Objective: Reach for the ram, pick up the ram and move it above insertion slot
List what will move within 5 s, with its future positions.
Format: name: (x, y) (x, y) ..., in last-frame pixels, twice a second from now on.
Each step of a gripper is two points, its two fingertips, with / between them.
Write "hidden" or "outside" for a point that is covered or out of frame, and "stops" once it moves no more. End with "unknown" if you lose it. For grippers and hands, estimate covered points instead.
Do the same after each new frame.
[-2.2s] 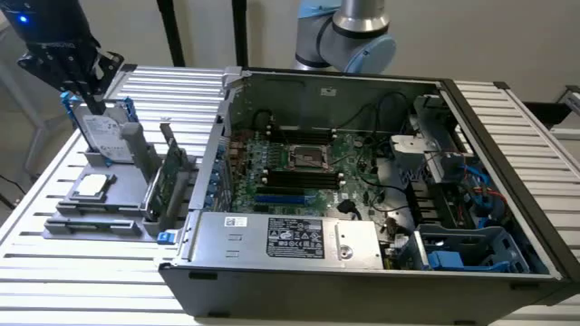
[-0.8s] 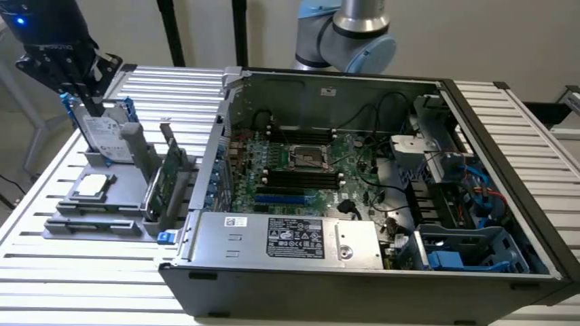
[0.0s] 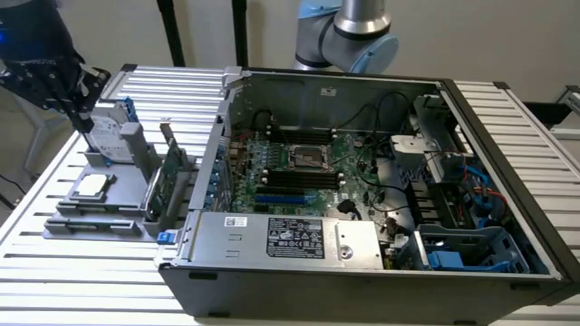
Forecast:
gripper: (91, 129)/(90, 129) (82, 141)/(82, 141) (72, 154)/(72, 154) (67, 159)/(67, 159) stops

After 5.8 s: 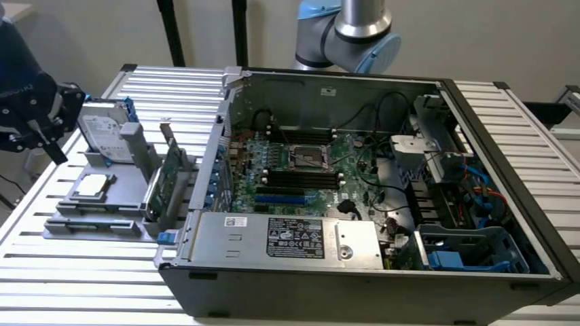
gripper: (63, 161)/(63, 161) (63, 161)/(62, 162) (63, 162)/(62, 162) (62, 162)/(62, 162) (62, 163)/(61, 163) (62, 163)/(61, 163) (62, 164)/(62, 164) (63, 165)/(63, 165) (65, 163)/(62, 167) (72, 162)/(60, 177) (73, 167)/(62, 182)

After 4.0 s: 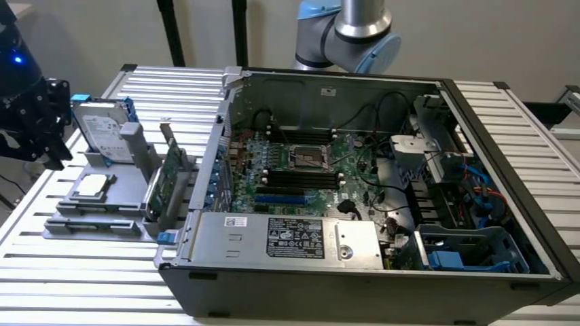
gripper: (65, 163)/(62, 167) (72, 162)/(60, 177) (73, 167)/(62, 182) (76, 172)/(64, 187) (78, 177)/(67, 192) (80, 183)/(69, 198) (82, 188)/(71, 203) (83, 193)/(73, 208) (86, 197)/(75, 212) (88, 201)/(78, 217) (90, 205)/(80, 220)

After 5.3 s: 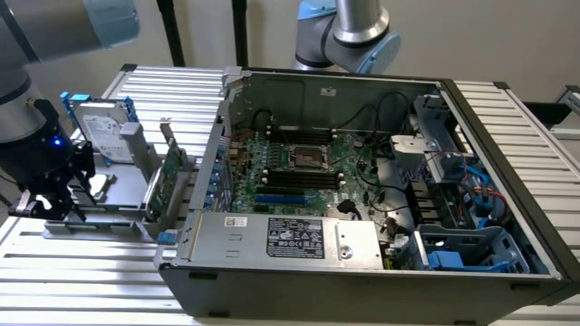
gripper: (90, 207)/(81, 222) (90, 210)/(81, 225) (89, 213)/(80, 228) (90, 217)/(82, 232) (94, 219)/(86, 234) (97, 221)/(89, 236) (97, 222)/(91, 236) (98, 222)/(91, 236) (98, 221)/(91, 236) (97, 225)/(94, 232) (96, 227)/(94, 230)

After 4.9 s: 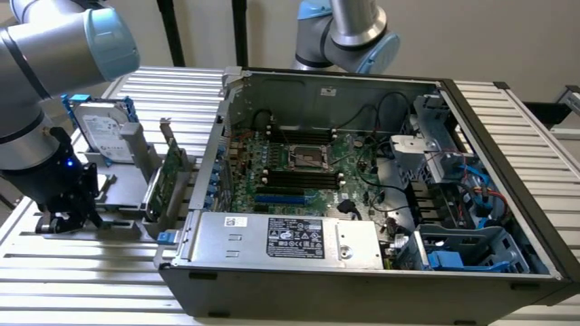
green RAM stick: (92, 225) (92, 225) (92, 225) (92, 225) (90, 224) (88, 222) (84, 217) (79, 210) (76, 201) (76, 193) (80, 183)
gripper: (96, 227)/(94, 230) (95, 227)/(95, 230) (96, 227)/(95, 230) (96, 227)/(95, 230) (95, 227)/(94, 229) (94, 225)/(93, 227) (91, 221)/(90, 223) (86, 213)/(85, 216) (82, 205)/(81, 207) (83, 196)/(82, 198) (86, 186)/(85, 188)

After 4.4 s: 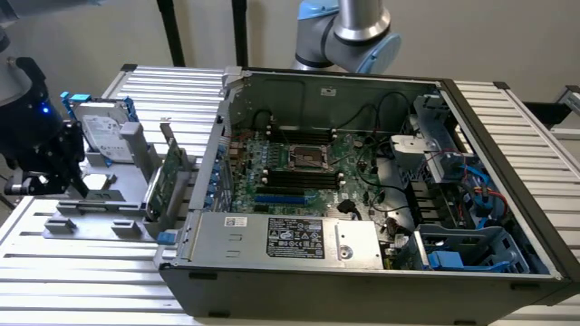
green RAM stick: (75, 195) (79, 185) (85, 175) (95, 164) (105, 153) (115, 143) (130, 139) (149, 138) (168, 136) (187, 135) (203, 134)
gripper: (83, 198)/(82, 200) (85, 188)/(84, 190) (91, 178)/(90, 180) (102, 167)/(101, 169) (114, 154)/(113, 157) (127, 143)/(127, 145) (144, 139)/(143, 141) (163, 138)/(163, 140) (182, 136)/(182, 138) (201, 135)/(201, 137) (220, 133)/(220, 136)

